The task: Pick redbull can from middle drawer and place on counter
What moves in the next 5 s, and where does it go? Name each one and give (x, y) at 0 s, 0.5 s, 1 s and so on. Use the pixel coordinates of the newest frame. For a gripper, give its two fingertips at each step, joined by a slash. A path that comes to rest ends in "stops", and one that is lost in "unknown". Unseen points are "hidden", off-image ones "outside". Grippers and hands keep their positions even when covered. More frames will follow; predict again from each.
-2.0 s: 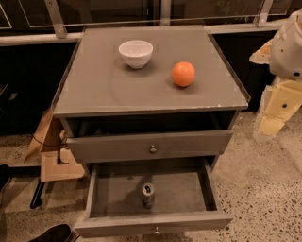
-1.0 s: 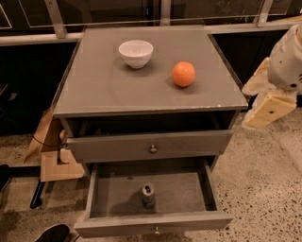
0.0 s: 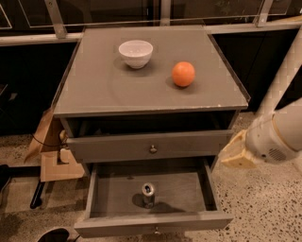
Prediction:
robot gripper with yellow fingers: (221, 161)/(220, 156) (216, 166)/(216, 161) (213, 171)/(212, 166) (197, 182)/(197, 177) (182, 193)/(182, 190) (182, 195)/(182, 191) (180, 196)/(180, 192) (176, 197)/(176, 193) (173, 197)/(173, 193) (168, 209)/(175, 180) (164, 210)/(172, 178)

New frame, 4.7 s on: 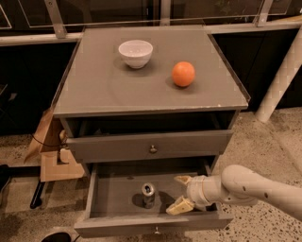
silver Red Bull can: (148, 196) (148, 196) (148, 196) (148, 196) (148, 196) (148, 196) (148, 196) (147, 195) (148, 194) (149, 192) (149, 188)
robot gripper with yellow fingers: (167, 211)/(175, 178) (162, 210)/(170, 178) (156, 208)/(165, 178) (150, 209)/(158, 179) (144, 209)/(152, 181) (140, 209)/(147, 180) (138, 205)/(143, 182) (138, 201)/(141, 184) (139, 198)/(142, 184) (139, 196)/(142, 181) (138, 192)/(141, 176)

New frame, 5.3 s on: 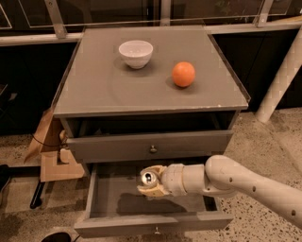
silver Red Bull can: (150, 186) (145, 171) (143, 157) (143, 153) (143, 138) (138, 107) (136, 101) (135, 93) (134, 78) stops
robot gripper with yellow fingers: (138, 189)/(141, 173) (132, 174)/(136, 158) (128, 160)/(133, 142) (129, 155)/(133, 137) (127, 138)/(133, 119) (120, 106)/(127, 85) (117, 99)/(124, 78) (116, 90)/(123, 70) (116, 72)/(123, 56) (118, 69)/(124, 56) (119, 69)/(125, 57)

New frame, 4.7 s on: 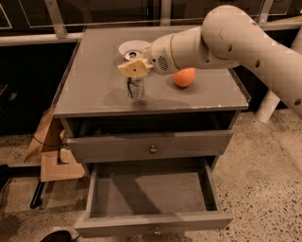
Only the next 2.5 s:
robot gripper with yellow fingers: (118, 68)/(125, 55) (120, 70)/(126, 58) (121, 72)/(127, 60) (121, 72)/(127, 60) (121, 77)/(128, 60) (120, 81)/(129, 60)

